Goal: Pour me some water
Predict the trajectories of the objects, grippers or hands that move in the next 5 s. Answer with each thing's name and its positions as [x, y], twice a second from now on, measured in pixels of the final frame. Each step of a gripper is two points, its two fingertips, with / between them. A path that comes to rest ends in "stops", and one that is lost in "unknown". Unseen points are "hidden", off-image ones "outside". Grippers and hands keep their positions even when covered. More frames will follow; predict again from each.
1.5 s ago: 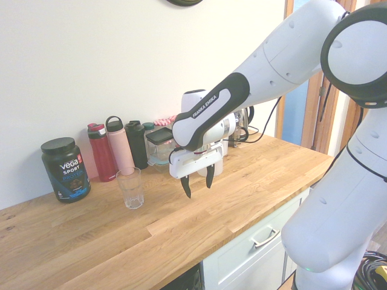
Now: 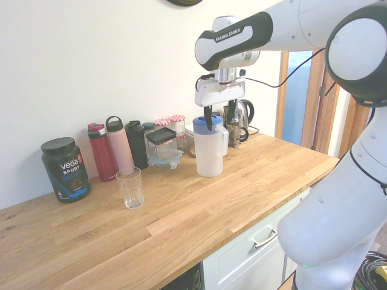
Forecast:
translucent pitcher with blue lid: [210, 146] [210, 146] [210, 146] [210, 146] [210, 147] [209, 142] [188, 132] [170, 144] [167, 151] [168, 156] [169, 162]
robot gripper: [210, 130]/[228, 125] [213, 138]/[229, 132] [213, 140]/[228, 134] [216, 141]/[226, 135] [218, 141]/[225, 136] [219, 135]/[225, 132] [201, 123]/[206, 120] [183, 131]/[188, 127] [177, 136]/[181, 131] [174, 139]/[177, 135] [170, 142]/[173, 138]

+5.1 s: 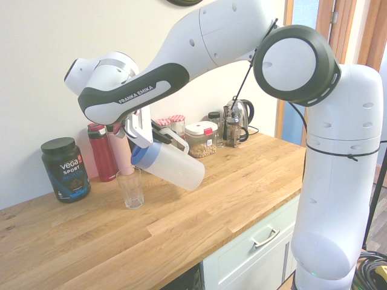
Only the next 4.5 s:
translucent pitcher with blue lid: [169, 163] [169, 161] [164, 161] [163, 158] [175, 141] [192, 141] [203, 144] [208, 150] stops
robot gripper: [170, 143]/[172, 138] [168, 142]/[171, 138] [164, 143]/[167, 139] [165, 139]/[169, 135] [186, 123]/[189, 119] [205, 129]/[208, 125] [216, 137]/[220, 133] [220, 143]/[224, 139] [221, 144]/[229, 138] [221, 143]/[232, 137]

